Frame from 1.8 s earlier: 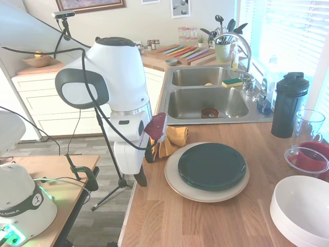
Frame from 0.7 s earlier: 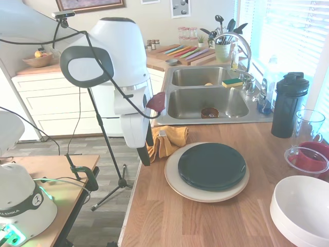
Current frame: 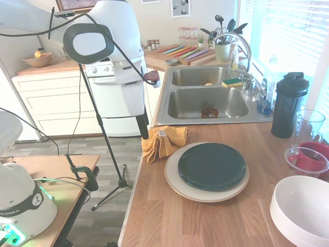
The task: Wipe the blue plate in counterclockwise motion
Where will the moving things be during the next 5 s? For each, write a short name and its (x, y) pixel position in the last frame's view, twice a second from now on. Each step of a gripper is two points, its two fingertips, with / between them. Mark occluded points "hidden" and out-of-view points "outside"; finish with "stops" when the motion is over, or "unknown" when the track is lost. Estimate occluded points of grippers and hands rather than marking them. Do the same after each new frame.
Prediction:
yellow cloth: (163, 143) (163, 143) (163, 143) (163, 143) (163, 142) (163, 142) (163, 142) (161, 144) (156, 148) (155, 147) (173, 143)
gripper: (146, 136)/(147, 123) (153, 139)/(150, 126) (168, 148)/(162, 133) (169, 148)/(161, 133) (166, 147)/(158, 132) (165, 145)/(159, 133) (163, 142)/(160, 137) (159, 141)/(159, 141) (150, 143)/(150, 142) (152, 140)/(152, 140) (163, 128)/(163, 127)

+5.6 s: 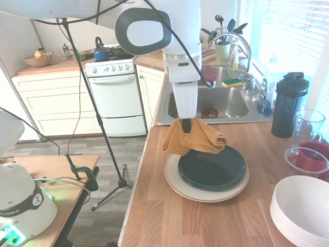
yellow cloth: (193, 137) (206, 150) (212, 158) (213, 157) (215, 151) (210, 149) (201, 157) (204, 166) (212, 160) (212, 153) (202, 156)
gripper: (188, 129)/(188, 128) (202, 142)/(202, 141) (207, 150)/(207, 150) (205, 155)/(205, 154) (210, 150)/(210, 150) (202, 146)/(202, 146) (190, 158)/(190, 157) (195, 174)/(195, 173) (208, 171)/(208, 171) (206, 155)/(206, 155) (189, 157)/(189, 156)

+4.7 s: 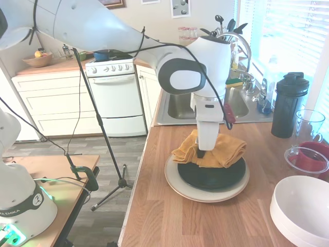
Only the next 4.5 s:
yellow cloth: (210, 150) (197, 161) (205, 167) (204, 184) (204, 202) (204, 225) (206, 245) hidden (206, 246) (206, 246)
gripper: (201, 154)/(201, 153) (187, 164)/(187, 163) (196, 174)/(196, 173) (200, 173)/(200, 172) (193, 184)/(193, 183) (186, 221)/(187, 220) outside outside outside outside

